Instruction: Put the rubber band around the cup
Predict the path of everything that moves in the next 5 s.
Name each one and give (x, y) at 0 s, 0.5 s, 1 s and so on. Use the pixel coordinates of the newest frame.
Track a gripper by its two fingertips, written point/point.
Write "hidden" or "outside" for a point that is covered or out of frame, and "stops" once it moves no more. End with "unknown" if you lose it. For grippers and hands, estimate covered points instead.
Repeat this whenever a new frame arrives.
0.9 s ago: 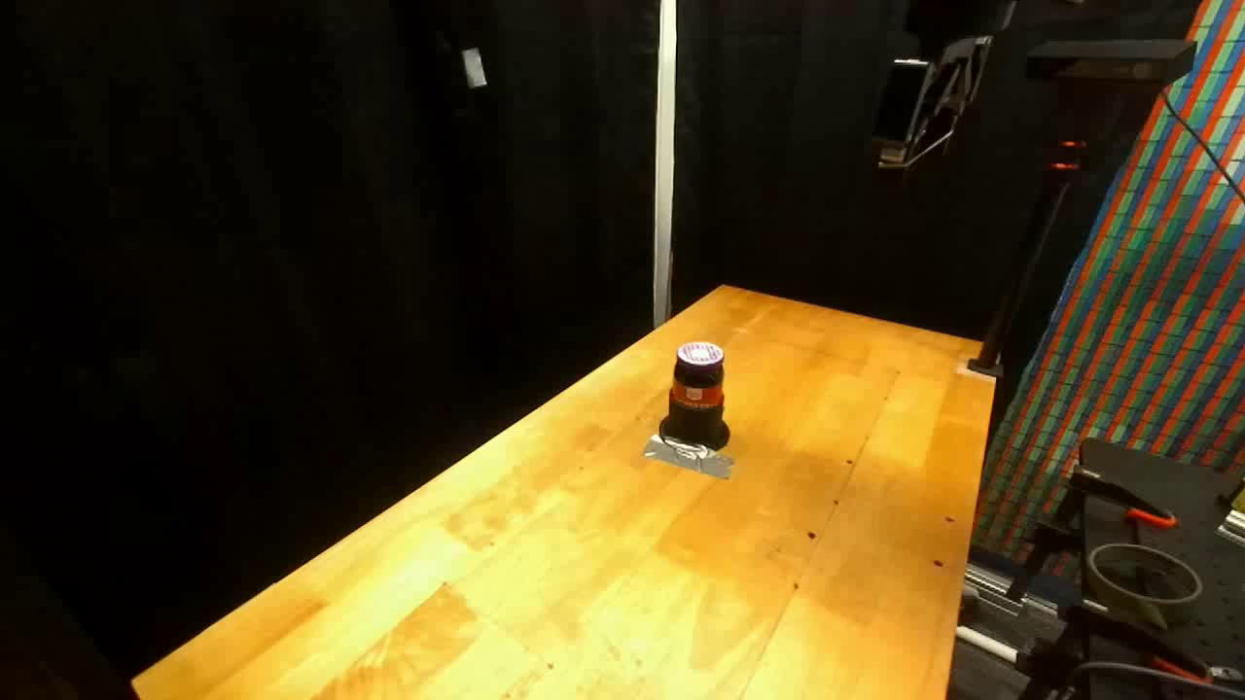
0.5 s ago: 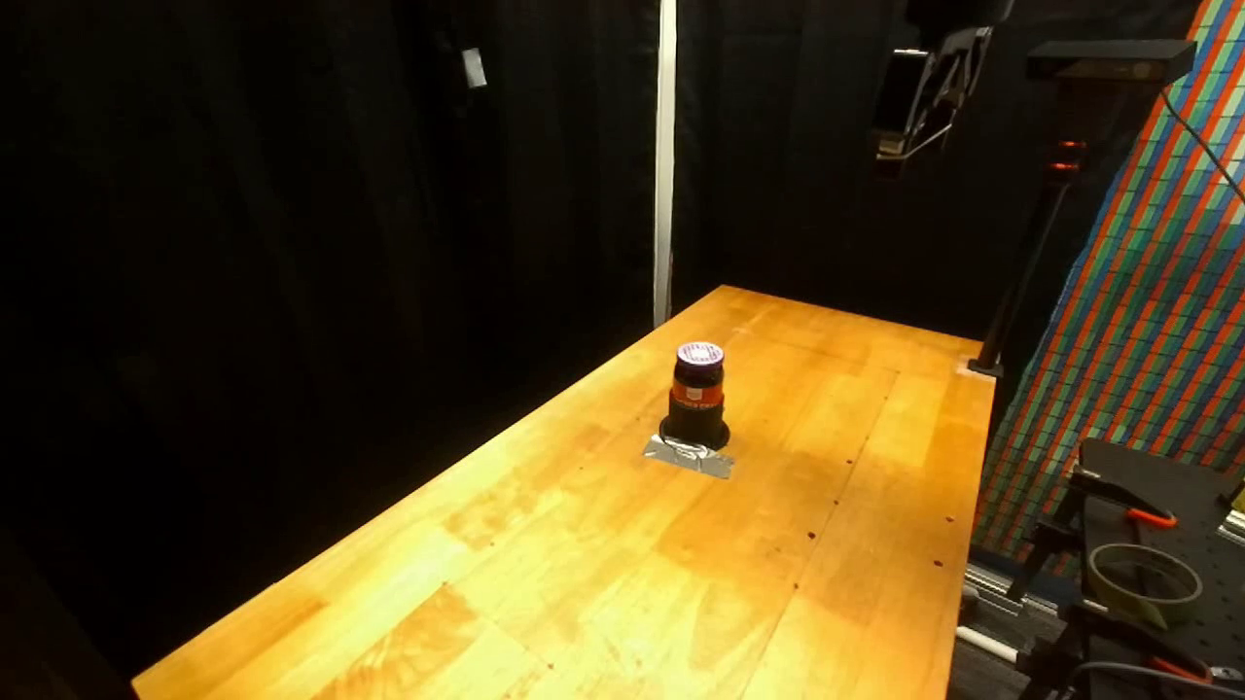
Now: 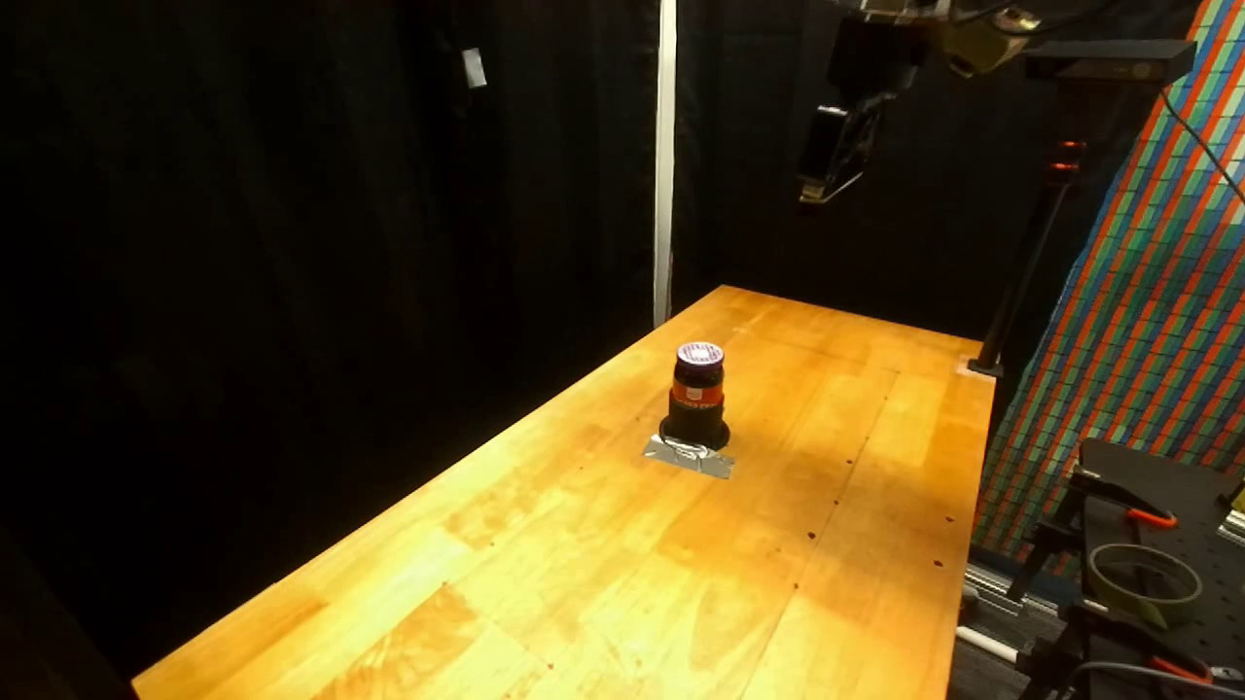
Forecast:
rubber band: (833, 189) (729, 278) (685, 336) (677, 351) (681, 363) (689, 369) (701, 375) (709, 381) (712, 383) (713, 379) (704, 373)
gripper: (845, 187)/(813, 212) (740, 274)/(714, 299) (698, 327)/(674, 352) (693, 342)/(668, 367) (691, 355)/(667, 382) (704, 357)/(681, 385) (725, 363)/(704, 393) (744, 373)/(726, 405) (751, 383)/(735, 413) (745, 392)/(739, 403) (743, 375)/(738, 383)

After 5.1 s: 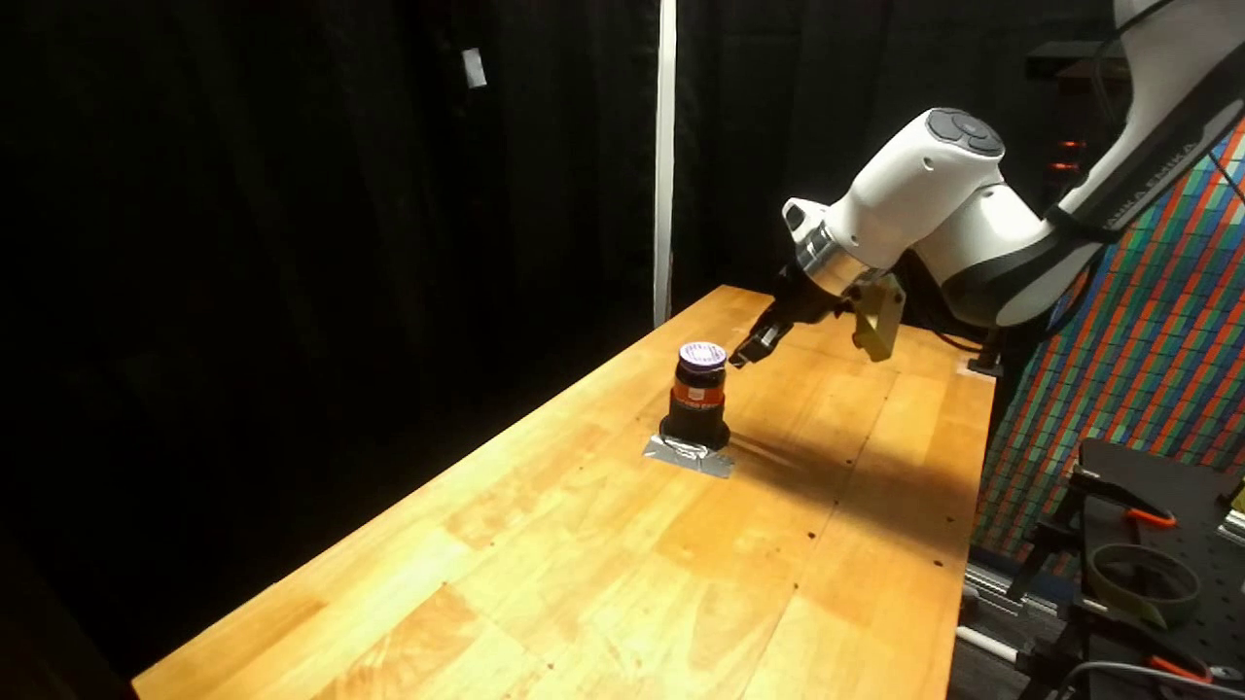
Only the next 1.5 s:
gripper: (738, 358)/(734, 367) (726, 336)/(721, 343) (750, 380)/(742, 392) (794, 348)/(780, 386)

